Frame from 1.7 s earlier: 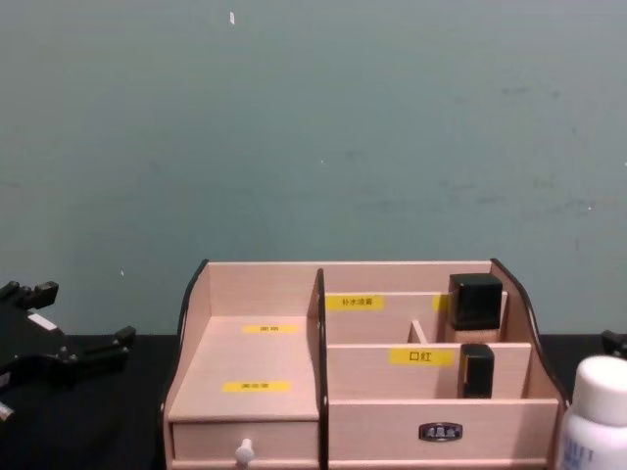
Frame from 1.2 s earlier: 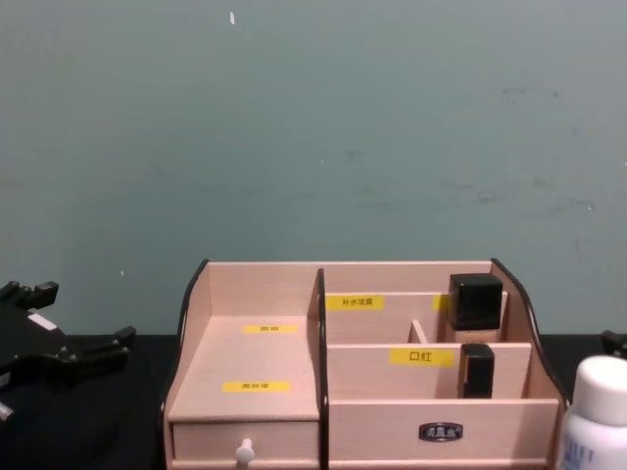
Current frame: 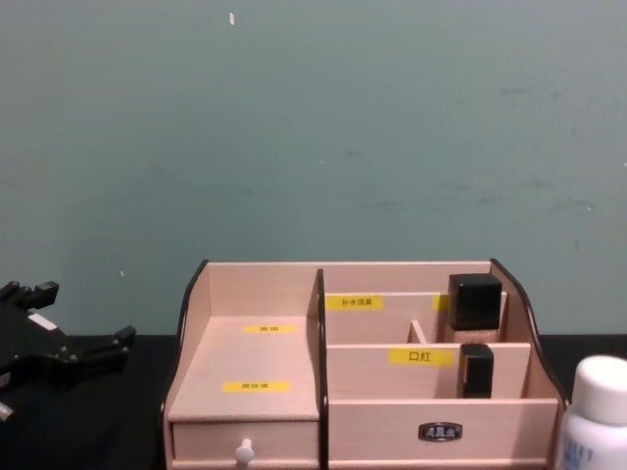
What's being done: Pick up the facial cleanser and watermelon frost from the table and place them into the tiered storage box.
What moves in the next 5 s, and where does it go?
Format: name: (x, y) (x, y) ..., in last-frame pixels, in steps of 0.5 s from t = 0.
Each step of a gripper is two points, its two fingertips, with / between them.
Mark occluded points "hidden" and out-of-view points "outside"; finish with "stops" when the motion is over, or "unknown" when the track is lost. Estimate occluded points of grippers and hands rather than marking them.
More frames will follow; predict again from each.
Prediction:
white spray bottle: (595, 421) (595, 421) (595, 421) (595, 421) (595, 421) (595, 421) (595, 421) (594, 421) (593, 422) (591, 423) (584, 409)
robot's right gripper: outside outside outside outside outside outside outside/(621, 430) outside/(611, 423) (553, 467)/(601, 429) (557, 463)/(597, 432) (551, 443)/(590, 413)

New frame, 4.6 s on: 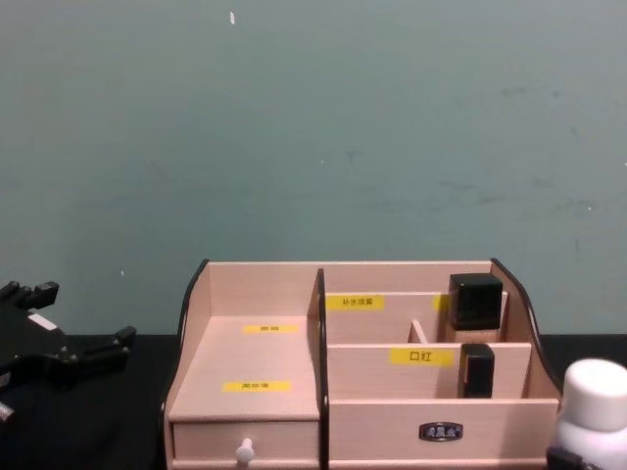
white spray bottle: (591, 423) (583, 405) (496, 271) (411, 202) (395, 219) (396, 231) (385, 237) (381, 254) (378, 275) (374, 296) (363, 305)
robot's right gripper: (558, 463)/(597, 432) (547, 420)/(586, 391) (461, 254)/(501, 229) (369, 166)/(411, 145) (368, 202)/(408, 185) (368, 212)/(407, 197) (359, 217)/(397, 202) (354, 238)/(391, 222) (352, 263)/(389, 246) (353, 289)/(389, 271) (347, 292)/(396, 269)

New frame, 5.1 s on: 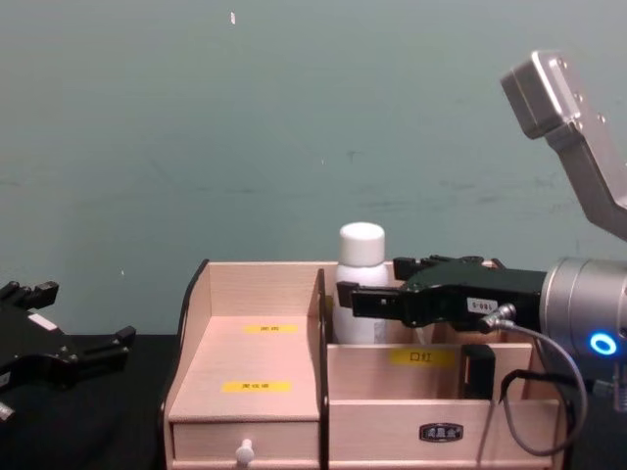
robot's right gripper: (345, 293)/(399, 268) (354, 248)/(416, 218) (415, 211)/(480, 179) (499, 389)/(566, 329) outside outside outside outside outside stops

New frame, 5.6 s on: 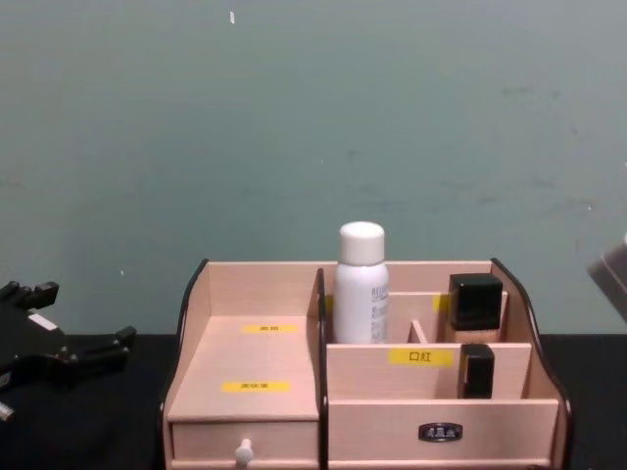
clear jar with blue lid: hidden hidden (399, 447) (348, 399) (285, 337) (264, 331) (261, 335) (260, 338) stops
robot's right gripper: outside outside (399, 467)/(451, 423) (289, 364)/(346, 326) (250, 309)/(305, 279) (242, 317)/(294, 290) (240, 320)/(291, 294) (239, 323)/(292, 297) (225, 318)/(299, 281) (216, 267)/(296, 231) (336, 166)/(420, 134)

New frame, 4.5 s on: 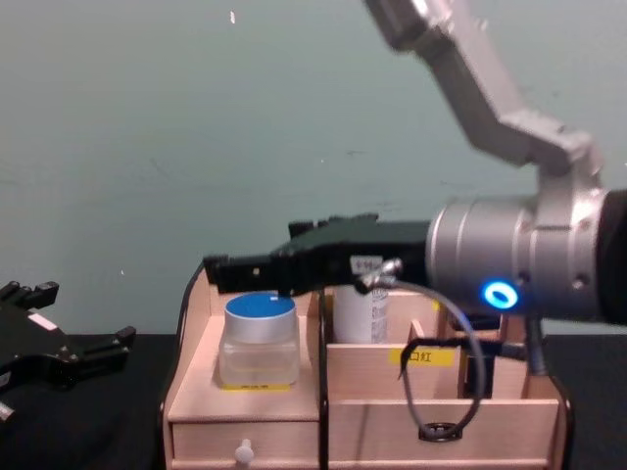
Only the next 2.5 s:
robot's right gripper: (216, 267)/(296, 231) (336, 166)/(420, 134) (554, 193)/outside (568, 278)/outside stops

